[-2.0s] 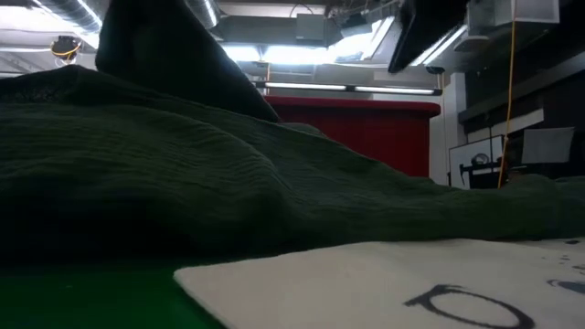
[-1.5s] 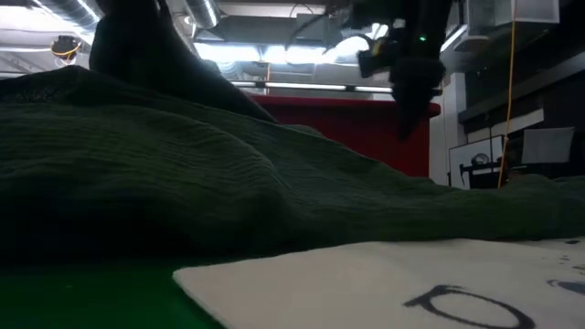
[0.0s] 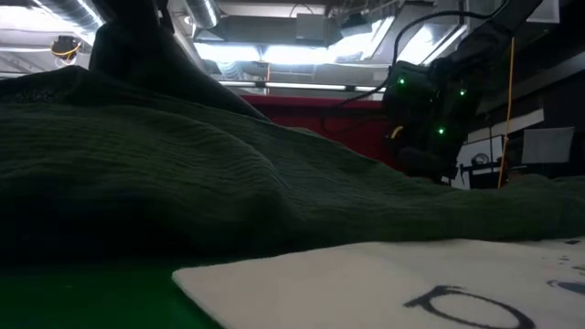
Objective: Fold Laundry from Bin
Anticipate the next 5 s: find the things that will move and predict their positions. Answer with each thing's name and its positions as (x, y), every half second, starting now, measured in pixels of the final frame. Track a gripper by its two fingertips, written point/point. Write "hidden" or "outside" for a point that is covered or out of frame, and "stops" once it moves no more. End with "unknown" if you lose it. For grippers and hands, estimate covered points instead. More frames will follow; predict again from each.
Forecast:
dark green garment: (227, 164) (231, 161) (236, 157) (238, 156) (239, 157) (240, 159) (239, 156) (242, 163) (245, 169) stops
left gripper: (135, 48)/(142, 48) (117, 30)/(124, 30) (99, 12)/(106, 12) outside outside outside outside outside outside (157, 65)/(146, 59) (152, 105)/(143, 101)
right gripper: (416, 199)/(423, 199) (444, 171)/(451, 171) (471, 144)/(478, 144) (505, 142)/(511, 142) (542, 159)/(549, 159) (567, 172)/(573, 172) (570, 177)/(576, 177) stops

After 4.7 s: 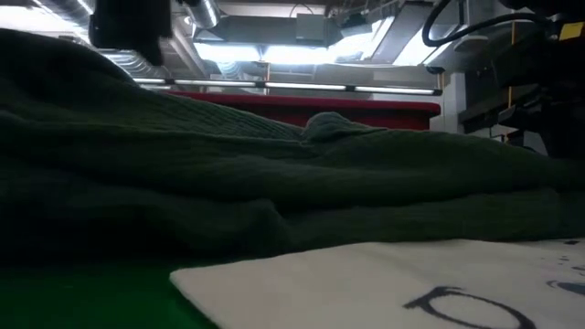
left gripper: (157, 65)/(146, 59) (151, 120)/(142, 116) (144, 122)/(135, 118) (114, 108)/(110, 105) outside outside outside outside outside outside (22, 81)/(16, 80)
right gripper: (569, 178)/(575, 178) (569, 178)/(575, 178) (569, 178)/(575, 178) (569, 178)/(575, 178) (569, 179)/(576, 179) (570, 180)/(576, 180) (570, 180)/(577, 180) (575, 185)/(581, 185) (572, 175)/(583, 177) (563, 154)/(583, 160) (531, 141)/(575, 142)

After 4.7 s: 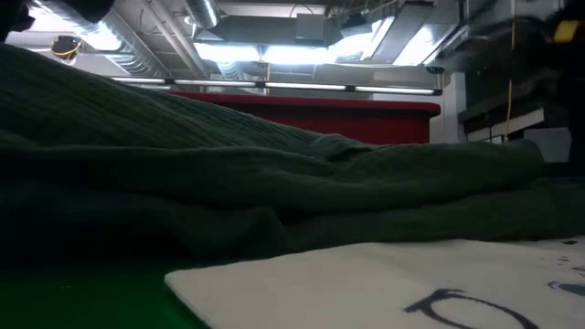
cream printed cloth: (408, 292) (408, 292) (411, 290) (424, 283) (424, 283) (424, 283) (426, 282) (429, 281) stops
left gripper: outside (52, 78)/(46, 77) (112, 87)/(105, 83) (108, 138)/(103, 134) (91, 117)/(87, 114) (48, 110)/(43, 107) outside outside outside outside outside
right gripper: (559, 146)/(583, 154) (532, 158)/(574, 160) (537, 195)/(572, 199) (544, 208)/(576, 210) (544, 208)/(576, 210) (544, 208)/(576, 210) (537, 200)/(566, 201) (525, 186)/(549, 185) (514, 172)/(532, 170) (499, 165)/(517, 163) (485, 158)/(501, 157)

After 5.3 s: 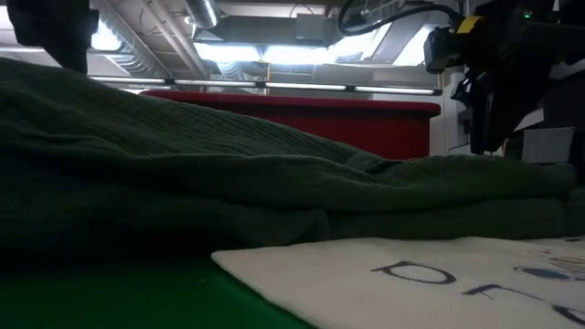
dark green garment: (247, 179) (247, 180) (247, 180) (246, 180) (246, 179) (244, 176) (238, 161) (233, 146) (352, 143) (439, 142) (473, 145)
left gripper: (82, 82)/(73, 77) (99, 102)/(89, 94) (107, 111)/(96, 102) (91, 114)/(82, 106) (63, 119)/(57, 113) (55, 113)/(50, 109) (123, 64)/(119, 61) (192, 14)/(187, 14) (341, 11)/(339, 14) (456, 16)/(456, 23) (514, 39)/(514, 46)
right gripper: (476, 154)/(492, 153) (476, 154)/(492, 153) (476, 154)/(492, 153) (472, 153)/(488, 151) (466, 151)/(481, 148) (460, 145)/(475, 142) (459, 126)/(471, 124) (457, 106)/(468, 106) (472, 85)/(485, 85) (480, 73)/(494, 73) outside

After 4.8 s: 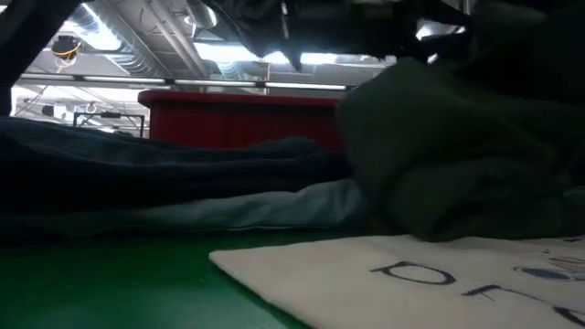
dark green garment: (468, 142) (480, 150) (487, 156) (485, 159) (484, 161) (483, 169) (482, 176) stops
left gripper: (503, 26)/(503, 33) (530, 60)/(530, 66) (548, 79)/(548, 84) (546, 86)/(546, 92) (542, 92)/(542, 98) (531, 63)/(531, 90) (519, 24)/(518, 72) (498, 28)/(489, 60) (444, 81)/(413, 94) (399, 127)/(352, 127) (389, 144)/(357, 135)
right gripper: outside outside outside outside outside outside (551, 91)/(576, 91) (552, 97)/(578, 97) (557, 121)/(580, 121) (561, 143)/(581, 143) (554, 152)/(577, 152)

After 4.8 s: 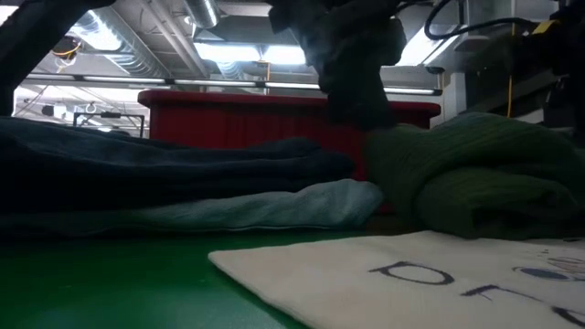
left gripper: (393, 137)/(352, 131) (384, 154)/(364, 142) (384, 154)/(365, 143) (379, 154)/(363, 146) (366, 156)/(357, 153) (363, 152)/(357, 150) (375, 133)/(367, 130) (382, 144)/(370, 137) (382, 133)/(369, 127) (387, 120)/(374, 115) (402, 107)/(393, 102)
right gripper: (559, 146)/(580, 146) (547, 160)/(571, 160) (551, 163)/(573, 163) (559, 167)/(578, 167) (570, 172)/(582, 172) (575, 174)/(583, 174) (574, 173)/(583, 173) (572, 166)/(583, 168) (551, 136)/(580, 148) (539, 117)/(578, 134) (553, 133)/(580, 137)

